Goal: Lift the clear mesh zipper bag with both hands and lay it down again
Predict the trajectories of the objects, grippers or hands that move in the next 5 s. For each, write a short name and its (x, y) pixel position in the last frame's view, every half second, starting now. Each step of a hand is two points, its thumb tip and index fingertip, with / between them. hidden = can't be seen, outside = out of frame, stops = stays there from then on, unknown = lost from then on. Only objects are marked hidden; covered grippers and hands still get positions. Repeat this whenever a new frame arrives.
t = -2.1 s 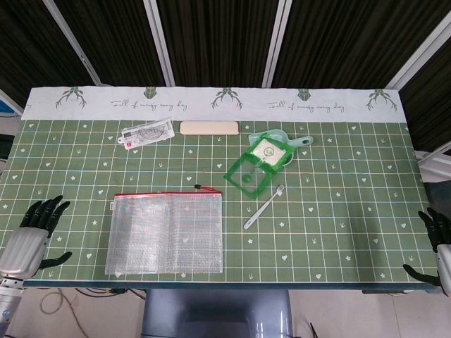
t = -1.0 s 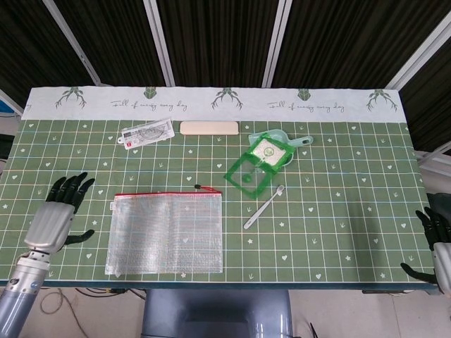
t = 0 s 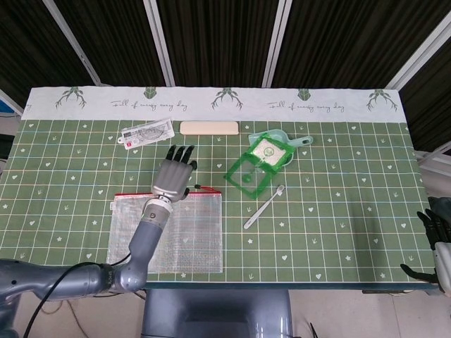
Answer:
clear mesh bag with red zipper: (166, 232) (166, 232) (166, 232) (166, 232) (166, 232) (166, 232) (166, 232) (168, 229) (179, 222) (193, 216) (198, 215)
left robot hand: (188, 189)/(195, 168) (196, 186)/(202, 168) (201, 188)/(206, 173) (200, 188)/(205, 177) (199, 188)/(203, 182) (198, 188)/(201, 184) (202, 186)/(204, 182) (213, 179)/(216, 174) (225, 170)/(228, 165) (234, 168)/(236, 164) (237, 167)/(239, 163)
right robot hand: (401, 265)/(417, 213) (402, 264)/(419, 212) (402, 264)/(420, 212) (402, 264)/(420, 212) (402, 264)/(421, 212) (402, 264)/(420, 212) (400, 265)/(418, 212) (391, 263)/(408, 210) (363, 252)/(378, 200) (308, 227)/(317, 188) (261, 208)/(267, 182)

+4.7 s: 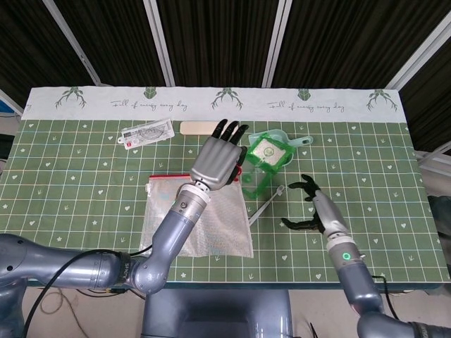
clear mesh bag with red zipper: (196, 215) (199, 214) (201, 213) (203, 212) (204, 212) (206, 211) (216, 206) (225, 196) (227, 184) (224, 177) (225, 176)
left robot hand: (237, 168)/(239, 164) (237, 166)/(240, 163) (237, 164)/(240, 161) (237, 163)/(240, 160) (235, 163)/(238, 160) (228, 164)/(231, 161) (213, 165)/(216, 162) (197, 163)/(199, 160) (173, 160)/(175, 157) (145, 159)/(147, 156) (133, 161)/(134, 158)
right robot hand: (283, 219)/(288, 186) (247, 201)/(253, 179) (231, 190)/(239, 174) (235, 183)/(240, 174) (238, 180)/(241, 175) (239, 178)/(242, 173) (243, 171)/(246, 167) (254, 159)/(257, 155) (269, 150)/(272, 146) (282, 148)/(286, 145) (287, 149)/(291, 145)

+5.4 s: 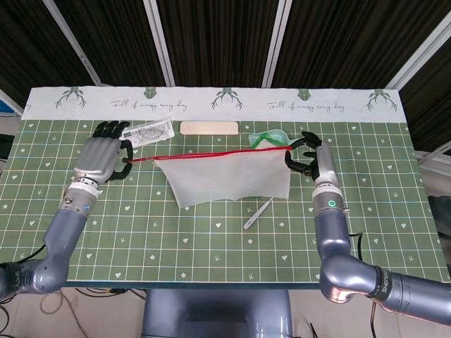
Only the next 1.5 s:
left robot hand: (129, 163)/(130, 159) (133, 181)/(138, 134) (115, 203)/(119, 154) (76, 243)/(75, 191)
right robot hand: (288, 151)/(291, 147) (279, 171)/(309, 127) (313, 198)/(335, 148) (362, 238)/(373, 184)

